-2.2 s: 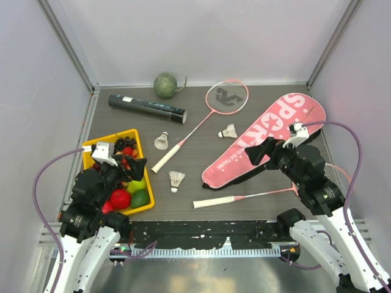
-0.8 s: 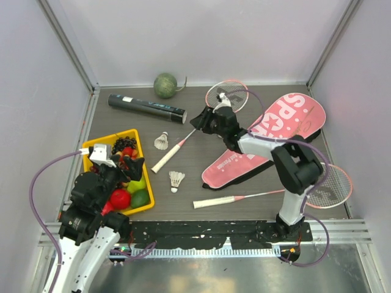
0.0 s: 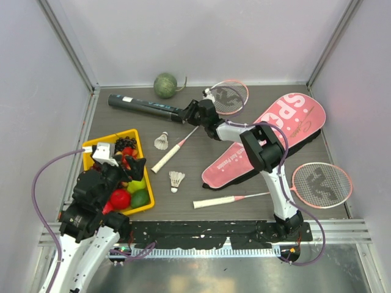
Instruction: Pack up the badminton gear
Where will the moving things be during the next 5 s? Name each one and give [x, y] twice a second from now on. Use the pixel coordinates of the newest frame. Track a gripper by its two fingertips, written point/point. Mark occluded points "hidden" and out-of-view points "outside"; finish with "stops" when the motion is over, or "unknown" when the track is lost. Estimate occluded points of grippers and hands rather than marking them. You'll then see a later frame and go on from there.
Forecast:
black shuttlecock tube: [147, 109] [148, 108] [152, 107] [157, 108] [158, 109] [159, 108] [160, 108] [160, 120] [159, 142] [165, 172] [168, 183]
clear round tube lid: [185, 117] [185, 116] [188, 114] [193, 115] [194, 115] [195, 112] [195, 108] [188, 100] [181, 102] [190, 125] [198, 136]
robot's left gripper: [124, 155]/[145, 158] [125, 154]/[147, 159] [130, 115]/[146, 134] [153, 97]/[163, 119] [164, 102]/[169, 121] [168, 102]/[172, 121] [170, 102]/[174, 115] [160, 89]/[169, 105] [165, 132]/[174, 145] [176, 168]/[182, 177] [180, 173]/[186, 182]
robot's right gripper: [179, 115]/[184, 117] [179, 114]/[180, 114] [185, 111]/[186, 111] [189, 114]/[190, 114] [188, 114]/[189, 114] [189, 115]/[189, 115] [190, 108]/[192, 108] [219, 100]/[225, 97] [230, 129]/[238, 120] [211, 138]/[217, 129] [201, 145]/[204, 136]

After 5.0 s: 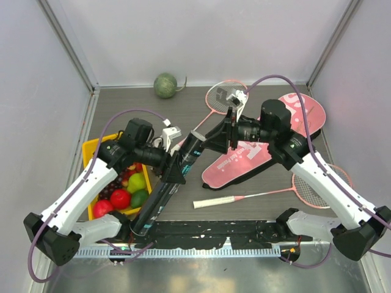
black shuttlecock tube: [168, 183] [169, 184] [171, 181] [170, 178] [165, 178] [155, 161] [147, 158] [148, 161] [149, 164] [155, 174] [159, 177]
clear round tube lid: [198, 136] [200, 139] [204, 138] [207, 133] [216, 121] [218, 127] [211, 147] [214, 149] stops
robot's left gripper: [180, 173]/[186, 181] [181, 174]/[187, 183] [181, 171]/[187, 182] [180, 167]/[186, 178] [175, 171]/[181, 183] [158, 151]/[167, 168] [146, 149]/[160, 163] [147, 150]/[160, 164] [147, 151]/[161, 166] [157, 157]/[167, 174] [160, 159]/[169, 176]
robot's right gripper: [202, 144]/[205, 136] [198, 143]/[199, 140] [203, 139]/[203, 139] [208, 131]/[208, 131] [216, 116]/[216, 115] [213, 122]/[213, 122] [205, 144]/[205, 144] [203, 144]/[209, 143] [223, 123]/[233, 122] [228, 130]/[236, 130] [226, 132]/[233, 133]

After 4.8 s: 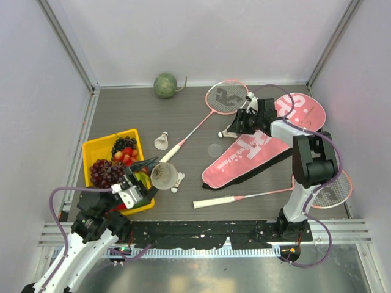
black shuttlecock tube: [159, 178] [159, 175] [154, 148] [155, 145] [163, 154] [165, 157] [164, 159] [161, 159] [160, 158] [159, 157] [150, 159]
white feather shuttlecock: [228, 132] [230, 132] [231, 114] [229, 116] [220, 130] [209, 143] [200, 151] [200, 152] [198, 151] [195, 149] [186, 154]
robot's left gripper: [159, 159]/[169, 176] [159, 156]/[169, 172] [150, 132]/[163, 148] [150, 139]/[161, 154] [165, 145]/[171, 162] [168, 149]/[174, 165] [168, 150]/[174, 167] [167, 150]/[174, 167] [166, 150]/[173, 166] [166, 150]/[173, 166] [156, 145]/[165, 160]
robot's right gripper: [228, 131]/[236, 132] [229, 131]/[230, 131] [238, 108]/[238, 108] [230, 124]/[231, 124] [226, 140]/[226, 140] [209, 157]/[209, 157] [199, 158]/[204, 151] [209, 152]/[213, 146] [201, 154]/[204, 151] [195, 153]/[199, 149] [209, 139]/[218, 130]

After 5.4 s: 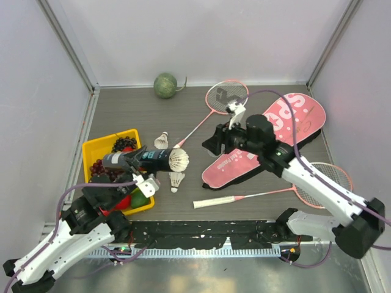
black shuttlecock tube: [142, 161] [146, 162] [148, 163] [149, 163] [150, 163] [147, 158] [147, 155] [149, 153] [150, 152] [149, 154] [147, 155]
white feather shuttlecock: [177, 160] [179, 166] [181, 167] [183, 167] [184, 166] [184, 154] [184, 146] [184, 141] [185, 140] hidden hidden
white feather shuttlecock: [176, 181] [176, 181] [176, 181] [176, 181] [178, 180] [192, 146] [200, 135] [202, 132] [187, 139] [184, 143] [183, 144]
robot's left gripper: [149, 148]/[159, 163] [154, 150]/[162, 166] [155, 151]/[164, 167] [157, 151]/[165, 167] [158, 151]/[166, 167] [155, 148]/[164, 163] [151, 142]/[162, 157] [152, 143]/[163, 158] stops
robot's right gripper: [203, 144]/[212, 139] [184, 164]/[191, 158] [175, 173]/[180, 167] [175, 176]/[178, 172] [175, 176]/[176, 176] [190, 151]/[190, 150] [219, 125]/[219, 124] [206, 133]/[206, 132] [183, 144]/[184, 143] [179, 145]/[179, 145] [179, 150]/[184, 144]

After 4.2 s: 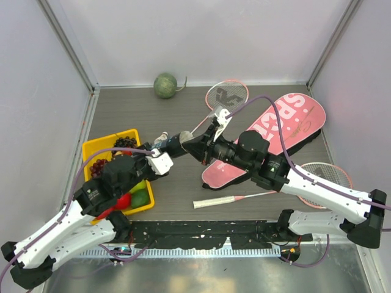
black shuttlecock tube: [150, 153] [148, 154] [147, 156] [145, 157] [145, 156] [144, 153] [128, 148] [119, 145] [112, 146] [114, 147] [112, 150]
white feather shuttlecock: [185, 142] [183, 143] [182, 145] [180, 146] [179, 146] [178, 140] [158, 132] [140, 129] [124, 133] [126, 134] [123, 137]
robot's left gripper: [153, 145]/[163, 160] [152, 148]/[162, 163] [153, 146]/[163, 161] [153, 145]/[163, 160] [152, 146]/[162, 161] [148, 142]/[159, 156] [126, 135]/[142, 146] [116, 133]/[134, 142] [109, 138]/[128, 146] stops
robot's right gripper: [181, 145]/[181, 144] [173, 148]/[174, 147] [187, 144]/[191, 138] [179, 146]/[182, 143] [173, 144]/[175, 141] [191, 133]/[198, 127] [190, 125]/[203, 120] [163, 131]/[176, 123] [156, 142]/[164, 130] [159, 146]/[165, 134] [164, 141]/[166, 138]

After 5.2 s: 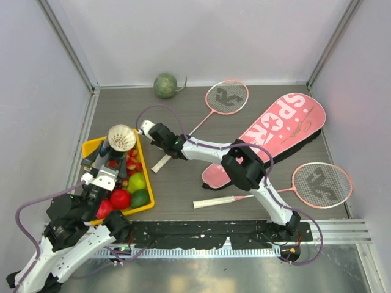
black shuttlecock tube: [111, 151] [129, 152] [142, 155] [146, 159] stops
white feather shuttlecock: [122, 138] [155, 144] [180, 151] [184, 158] [184, 162] hidden hidden hidden hidden hidden hidden
white feather shuttlecock: hidden hidden [217, 135] [210, 165] [199, 170] [192, 168] [188, 166] [188, 166] [188, 163] [187, 159] [185, 156]
robot's left gripper: [108, 141]/[128, 150] [127, 139]/[143, 151] [150, 142]/[160, 157] [153, 148]/[161, 163] [155, 150]/[163, 165] [156, 151]/[164, 166] [155, 151]/[162, 166] [155, 150]/[163, 165] [157, 151]/[164, 166] [156, 149]/[164, 164] [155, 147]/[164, 162]
robot's right gripper: [167, 139]/[168, 138] [192, 115]/[192, 115] [225, 131]/[226, 131] [215, 165]/[215, 164] [200, 169]/[200, 169] [193, 170]/[193, 170] [191, 167]/[191, 166] [193, 165]/[194, 164] [188, 163]/[191, 160] [197, 160]/[206, 150] [187, 158]/[190, 154]

